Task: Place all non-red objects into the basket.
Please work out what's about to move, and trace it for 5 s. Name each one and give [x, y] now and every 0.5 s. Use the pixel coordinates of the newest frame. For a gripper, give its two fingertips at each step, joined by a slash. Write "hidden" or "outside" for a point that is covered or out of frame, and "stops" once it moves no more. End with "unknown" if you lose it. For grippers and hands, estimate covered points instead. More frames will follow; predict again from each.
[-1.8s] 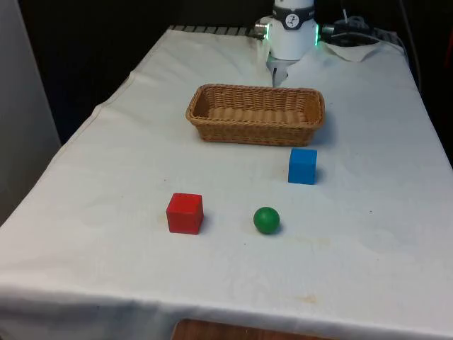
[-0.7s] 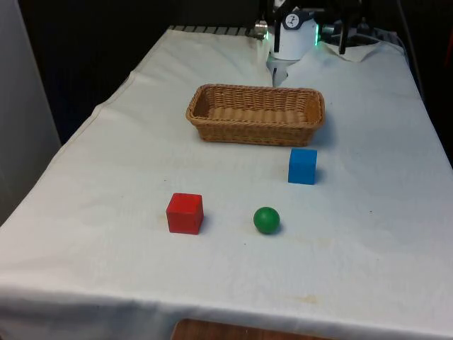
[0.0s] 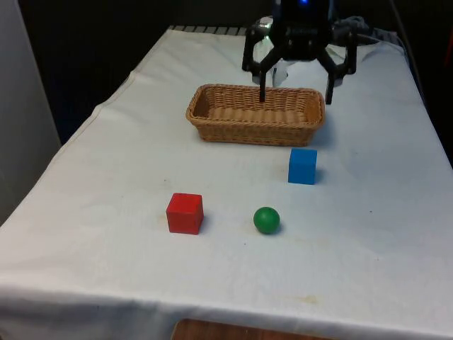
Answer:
black two-finger gripper: [262, 101]/[328, 103] [254, 128]/[319, 130] [254, 134]/[318, 136] [253, 138]/[317, 141] [253, 140]/[317, 142] [253, 140]/[317, 143] [253, 147]/[316, 149] [258, 159]/[320, 161] [267, 171]/[328, 173] [271, 182]/[331, 186] [257, 196]/[314, 200]

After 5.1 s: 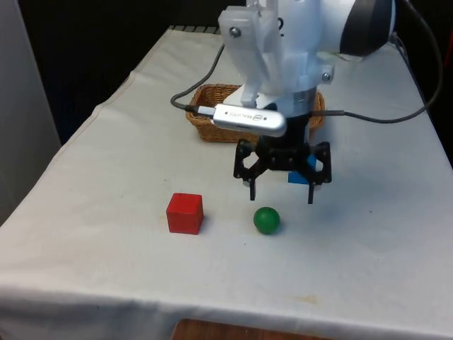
green ball: [267, 220] [267, 220] [267, 220] [268, 220] [270, 188] [272, 155] [267, 126] [263, 96] [258, 72] [254, 57] [255, 51]
black two-finger gripper: [253, 199]/[310, 203] [242, 213]/[299, 217] [246, 221]/[291, 225] [253, 228]/[284, 231] [254, 197]/[286, 198] [256, 165]/[288, 166] [251, 136]/[283, 136] [247, 107]/[279, 107] [243, 83]/[273, 83] [239, 68]/[269, 67] [241, 61]/[270, 60]

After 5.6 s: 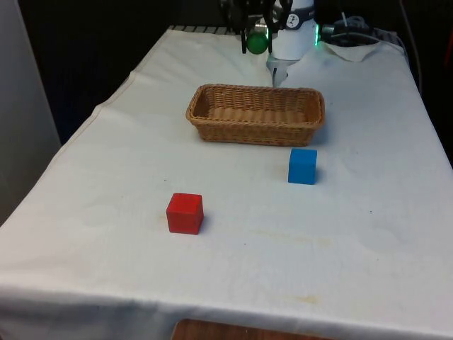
green ball: [257, 43] [256, 57] [243, 69] [236, 83] [234, 95] [235, 104] [234, 111] [235, 108] [237, 105] stops
black two-finger gripper: [244, 52]/[270, 52] [243, 65]/[268, 64] [231, 77]/[256, 76] [225, 91]/[248, 90] [223, 102]/[245, 102] [222, 109]/[249, 110] [215, 110]/[255, 111] [219, 104]/[261, 104] [234, 90]/[279, 87] [253, 78]/[301, 72] [275, 81]/[326, 74]

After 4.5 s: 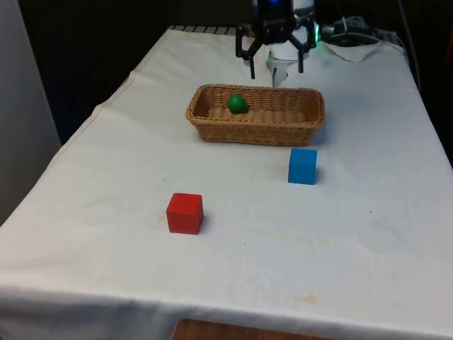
blue cube: [302, 166] [302, 166] [302, 166] [302, 166] [302, 166] [302, 166] [302, 166] [302, 166] [302, 164] [303, 154] [303, 144]
black two-finger gripper: [253, 78]/[301, 72] [275, 81]/[326, 74] [292, 98]/[343, 93] [286, 116]/[337, 112] [281, 134]/[331, 130] [278, 149]/[328, 147] [285, 155]/[336, 154] [282, 164]/[332, 164] [280, 170]/[328, 170] [284, 162]/[323, 161] [287, 154]/[319, 153]

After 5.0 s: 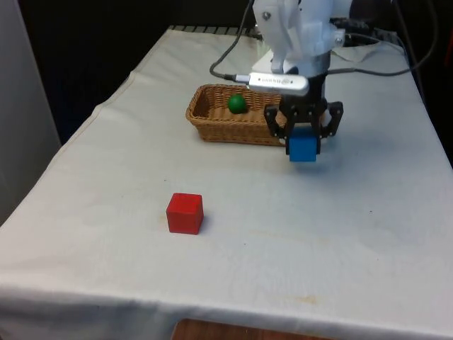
blue cube: [303, 144] [304, 115] [297, 92] [287, 91] [270, 97] [254, 109] [249, 114] stops
black two-finger gripper: [287, 154]/[319, 153] [289, 125]/[320, 123] [282, 102]/[314, 99] [273, 101]/[302, 98] [257, 106]/[284, 104] [240, 117]/[268, 115] [232, 121]/[266, 120] [229, 115]/[271, 112] [232, 98]/[275, 93] [239, 79]/[284, 73] [249, 63]/[297, 57]

